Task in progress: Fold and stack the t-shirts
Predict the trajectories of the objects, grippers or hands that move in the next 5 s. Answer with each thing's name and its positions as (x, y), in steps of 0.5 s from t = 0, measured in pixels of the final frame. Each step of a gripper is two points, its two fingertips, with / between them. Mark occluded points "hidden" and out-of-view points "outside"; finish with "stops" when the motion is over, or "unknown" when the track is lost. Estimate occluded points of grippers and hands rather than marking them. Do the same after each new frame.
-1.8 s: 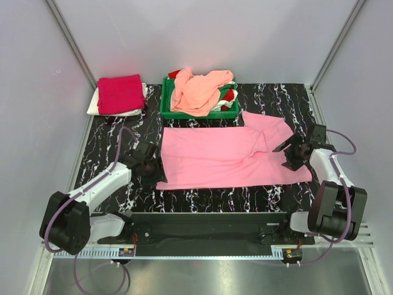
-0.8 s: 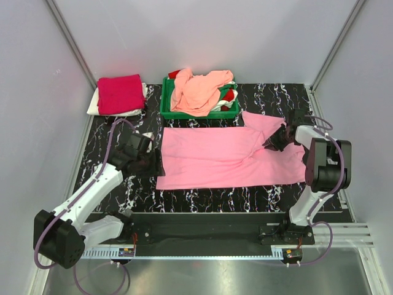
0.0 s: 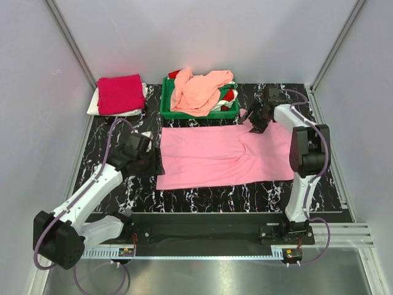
pink t-shirt: (232, 153) (232, 153) (231, 154) (232, 154) (231, 162) (231, 162) (231, 162) (230, 162) (228, 166) stops
robot's left gripper: (151, 174)/(164, 172) (155, 178)/(173, 173) (168, 181)/(173, 179) (165, 179)/(166, 179) (150, 183)/(170, 177) (144, 174)/(164, 170) (143, 174)/(164, 170) (143, 174)/(163, 170) stops
robot's right gripper: (241, 123)/(250, 131) (286, 148)/(296, 161) (288, 172)/(292, 176) (293, 176)/(293, 176) (296, 139)/(305, 157) (277, 111)/(288, 123) (268, 118)/(275, 124) (267, 127)/(267, 127) (273, 137)/(292, 146) (264, 143)/(279, 155) (263, 167)/(268, 172)

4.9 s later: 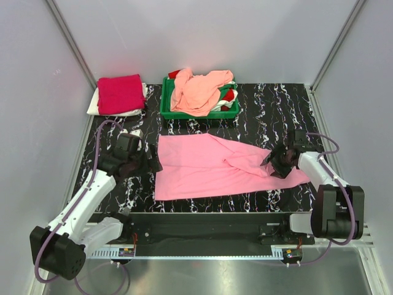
pink t-shirt: (225, 167) (226, 167) (228, 170) (228, 170) (228, 170) (228, 170) (228, 170) (230, 167) (232, 160) stops
robot's left gripper: (141, 172)/(161, 168) (140, 172)/(161, 168) (140, 172)/(161, 168) (151, 152)/(168, 147) (158, 138)/(168, 135) (166, 136)/(166, 136) (166, 137)/(167, 137) (163, 131)/(163, 131) (162, 132)/(162, 132) (161, 130)/(161, 130) (158, 137)/(158, 137)
robot's right gripper: (262, 165)/(271, 174) (274, 168)/(274, 168) (282, 163)/(293, 180) (275, 153)/(287, 168) (271, 153)/(284, 166) (253, 163)/(265, 172) (255, 167)/(255, 167) (269, 132)/(269, 132) (267, 119)/(267, 119) (270, 97)/(270, 97) (281, 127)/(281, 127)

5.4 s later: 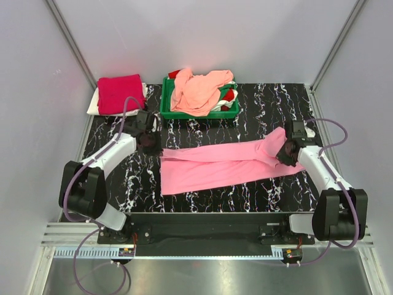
pink t-shirt: (234, 164) (234, 165) (234, 165) (234, 165) (234, 165) (235, 164) (234, 164) (234, 163) (237, 161) (250, 155) (261, 148)
robot's left gripper: (161, 154)/(161, 154) (152, 157)/(161, 156) (163, 159)/(169, 159) (163, 163)/(168, 162) (163, 164)/(167, 163) (163, 164)/(167, 163) (161, 162)/(167, 161) (173, 157)/(178, 156) (186, 166)/(190, 166) (229, 205)/(233, 206) (215, 190)/(227, 191)
robot's right gripper: (282, 161)/(282, 161) (274, 155)/(287, 167) (267, 145)/(274, 150) (262, 149)/(268, 153) (268, 154)/(268, 154) (295, 162)/(295, 162) (299, 165)/(311, 181) (275, 149)/(288, 164) (272, 138)/(285, 151) (271, 99)/(281, 112) (272, 91)/(282, 104)

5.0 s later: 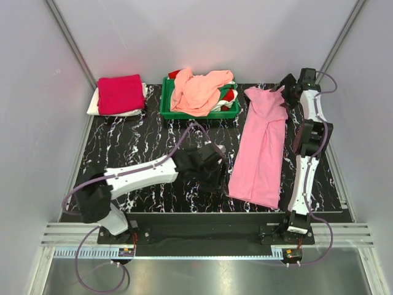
robot's left gripper: (216, 192)/(228, 193) (208, 177)/(219, 177) (215, 181)/(225, 181) (218, 182)/(226, 181) (222, 181)/(228, 181) (220, 187)/(225, 186) (231, 192)/(233, 192) (218, 173)/(218, 173) (217, 173)/(217, 173) (219, 177)/(219, 176) (221, 179)/(221, 179)
robot's right gripper: (271, 91)/(281, 104) (294, 114)/(307, 131) (267, 168)/(280, 185) (267, 185)/(280, 203) (269, 193)/(276, 200) (265, 186)/(277, 198) (264, 178)/(279, 193) (261, 191)/(273, 205) (252, 195)/(261, 204) (253, 196)/(256, 199) (255, 197)/(255, 197)

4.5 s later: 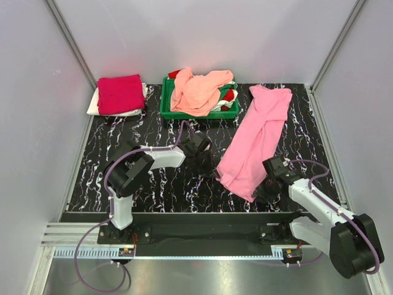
robot's left gripper: (219, 177)/(219, 177) (221, 179)/(221, 179) (221, 180)/(221, 180) (222, 180)/(222, 180) (223, 180)/(223, 180) (229, 174)/(229, 174) (228, 164)/(229, 164) (225, 169)/(225, 168) (220, 177)/(220, 177) (221, 192)/(221, 192) (227, 164)/(227, 164)
robot's right gripper: (253, 197)/(255, 198) (255, 196)/(255, 196) (251, 190)/(261, 199) (255, 203)/(259, 206) (252, 198)/(260, 203) (249, 189)/(264, 203) (250, 195)/(263, 207) (251, 195)/(257, 200) (252, 196)/(252, 196) (261, 195)/(261, 195) (270, 168)/(270, 168)

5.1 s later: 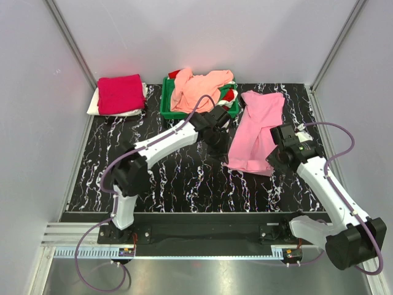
pink t-shirt: (257, 133) (257, 132) (257, 132) (257, 132) (257, 132) (257, 132) (258, 132) (258, 132) (251, 145) (244, 169) (242, 170)
robot's left gripper: (227, 162)/(227, 162) (233, 139)/(233, 139) (243, 137)/(243, 137) (235, 135)/(239, 133) (215, 132)/(229, 127) (214, 161)/(226, 157) (223, 164)/(232, 161) (232, 162)/(232, 162) (225, 185)/(226, 185) (223, 221)/(223, 221) (221, 197)/(222, 197)
robot's right gripper: (272, 164)/(272, 164) (273, 149)/(273, 149) (275, 146)/(275, 146) (270, 151)/(274, 154) (277, 127)/(290, 142) (265, 168)/(276, 180) (263, 167)/(270, 175) (266, 172)/(267, 172) (265, 178)/(266, 178) (263, 199)/(263, 200) (264, 183)/(265, 183)

